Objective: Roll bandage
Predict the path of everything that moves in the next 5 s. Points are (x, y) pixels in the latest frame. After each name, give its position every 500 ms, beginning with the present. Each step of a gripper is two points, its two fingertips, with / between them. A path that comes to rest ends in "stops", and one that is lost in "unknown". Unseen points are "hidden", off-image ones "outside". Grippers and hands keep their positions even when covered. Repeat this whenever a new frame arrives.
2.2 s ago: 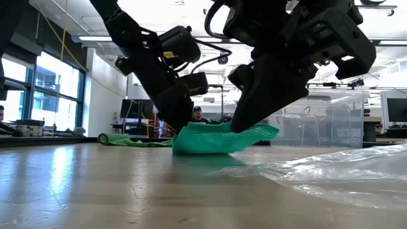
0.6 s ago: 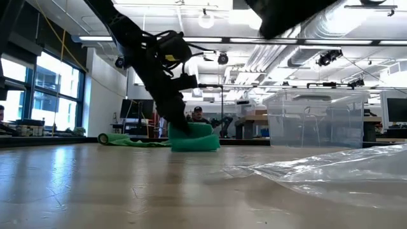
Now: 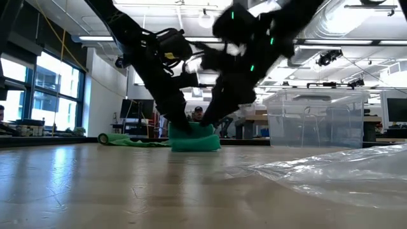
teal green bandage: (194, 138) (195, 138) (195, 138) (196, 137) (197, 126) (206, 110) (205, 113) (202, 120) (202, 122) (203, 124) (206, 127)
robot's left gripper: (188, 128)/(189, 129) (190, 126)/(191, 128) (190, 127)/(191, 128) (191, 126)/(192, 127) (191, 126)/(192, 127) (190, 127)/(190, 129) (193, 133)/(194, 134) (193, 142)/(193, 145) (196, 130)/(192, 131) (192, 136)/(194, 136) (203, 112)/(201, 112)
robot's right gripper: (200, 126)/(200, 125) (207, 143)/(207, 143) (212, 129)/(212, 129) (204, 137)/(202, 135) (203, 152)/(203, 152) (224, 82)/(224, 82) (211, 91)/(211, 91) (211, 100)/(211, 100) (210, 103)/(210, 103) (211, 104)/(211, 104) (214, 105)/(214, 105)

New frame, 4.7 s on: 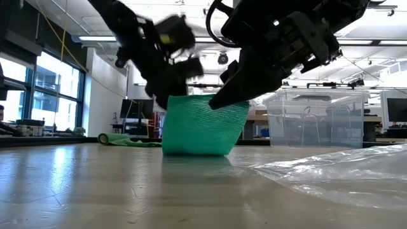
teal green bandage: (203, 125) (208, 128) (213, 132) (218, 136) (219, 131) (220, 129) (222, 120) (220, 125) (219, 129) (221, 132) (220, 134)
robot's left gripper: (199, 125)/(198, 125) (200, 114)/(198, 114) (196, 140)/(194, 139) (206, 128)/(204, 129) (208, 121)/(206, 118) (199, 150)/(199, 151) (191, 153)/(191, 159) (203, 141)/(205, 145) (202, 133)/(202, 135) (203, 129)/(208, 127) (212, 114)/(217, 111)
robot's right gripper: (211, 105)/(211, 105) (225, 109)/(225, 109) (229, 118)/(229, 118) (231, 117)/(231, 117) (243, 118)/(243, 118) (246, 116)/(246, 116) (256, 68)/(256, 68) (232, 85)/(232, 85) (234, 114)/(234, 114) stops

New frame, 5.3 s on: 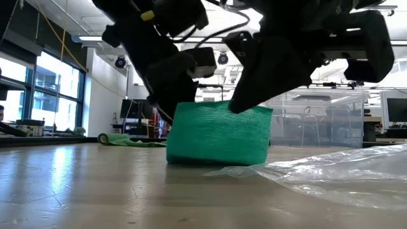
teal green bandage: (219, 133) (225, 132) (228, 148) (224, 154) (216, 118) (228, 45) (242, 8) (243, 20) (243, 25) (240, 20) hidden
robot's left gripper: (200, 142)/(204, 142) (205, 145)/(209, 147) (188, 93)/(193, 96) (159, 80)/(166, 79) (152, 58)/(161, 51) outside outside outside (223, 0)/outside outside outside
robot's right gripper: (233, 106)/(233, 106) (237, 105)/(237, 105) (242, 59)/(224, 69) (235, 152)/(226, 154) (227, 109)/(226, 109) outside outside (258, 11)/(257, 9) (259, 13)/(258, 11) (259, 12)/(257, 10) outside

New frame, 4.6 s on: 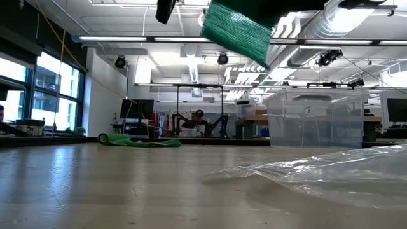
robot's right gripper: (261, 7)/(257, 4) outside outside outside outside outside outside outside outside outside outside

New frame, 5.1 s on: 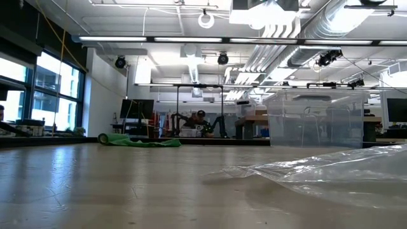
teal green bandage: hidden (228, 6) hidden hidden hidden hidden hidden hidden (232, 1) (234, 8) (229, 42)
robot's right gripper: outside (246, 36)/(246, 36) (232, 13)/(232, 13) outside (230, 11)/outside outside outside outside outside outside outside

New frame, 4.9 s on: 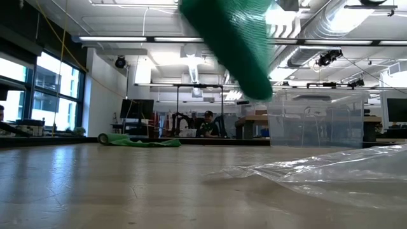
teal green bandage: (234, 35) (210, 72) (186, 108) (193, 106) (196, 104) (203, 105) (198, 103) (192, 101) (187, 99) (191, 97) (194, 95)
robot's left gripper: outside (154, 37)/(153, 27) (145, 44)/(145, 36) (138, 91)/(143, 85) (155, 106)/(160, 101) (163, 146)/(168, 143) (157, 145)/(157, 145) (147, 148)/(147, 148) (139, 114)/(136, 114) (152, 153)/(146, 144) (166, 154)/(168, 149)
robot's right gripper: outside (207, 10)/(207, 10) (196, 62)/(196, 62) (209, 58)/(209, 58) (211, 56)/(211, 56) (211, 56)/(211, 56) (210, 35)/(210, 35) (192, 7)/(192, 7) (191, 26)/(191, 26) (191, 25)/(191, 25) (189, 21)/(189, 21)

